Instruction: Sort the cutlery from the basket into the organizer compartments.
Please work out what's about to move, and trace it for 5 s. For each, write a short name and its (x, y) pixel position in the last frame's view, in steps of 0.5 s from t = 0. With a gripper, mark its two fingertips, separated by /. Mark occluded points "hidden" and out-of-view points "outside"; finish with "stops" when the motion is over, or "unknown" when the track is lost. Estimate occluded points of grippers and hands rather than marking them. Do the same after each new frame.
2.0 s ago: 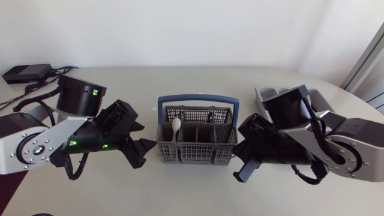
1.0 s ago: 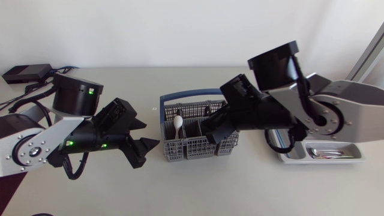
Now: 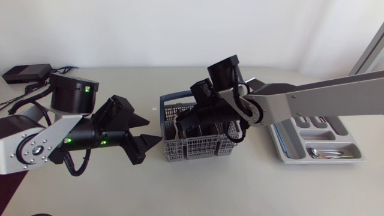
robot's right gripper: (175, 121)/(185, 117) (168, 125)/(178, 121) (167, 127)/(170, 125) (170, 129)/(170, 128) (167, 123)/(176, 119) (165, 122)/(173, 117) (164, 122)/(171, 118) (161, 124)/(167, 120) (162, 125)/(168, 121) (163, 126)/(168, 123) (165, 129)/(168, 127)

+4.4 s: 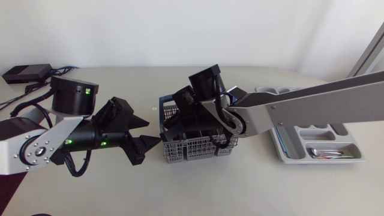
small white spoon: hidden hidden hidden hidden hidden (210, 108) (261, 101) (311, 117) (342, 132) (339, 143) (332, 151)
robot's right gripper: (163, 125)/(168, 122) (164, 128)/(167, 125) (166, 129)/(166, 129) (171, 127)/(171, 127) (169, 114)/(169, 114) (200, 91)/(200, 91) (260, 94)/(261, 94) (318, 109)/(318, 109) (340, 129)/(340, 129) (333, 137)/(334, 137) (324, 153)/(329, 150)

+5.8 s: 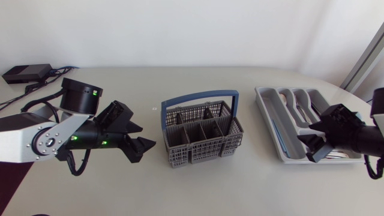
gray cutlery basket with blue handle: (202, 130) (202, 130) (194, 128) (185, 125) stops
robot's left gripper: (142, 134)/(155, 149) (151, 137)/(157, 143) (158, 137)/(164, 142) (150, 128)/(150, 128) (152, 128)/(152, 128) (136, 124)/(136, 124) (108, 106)/(109, 107) (83, 99)/(93, 104) (60, 107)/(90, 119) (52, 127)/(85, 132) (51, 135)/(84, 137)
robot's right gripper: (294, 138)/(306, 128) (257, 126)/(259, 125) (236, 130)/(236, 130) (222, 130)/(222, 130) (222, 127)/(222, 127) (240, 120)/(240, 120) (281, 100)/(281, 100) (314, 104)/(317, 103) (312, 118)/(340, 110) (306, 128)/(343, 122) (301, 134)/(336, 134)

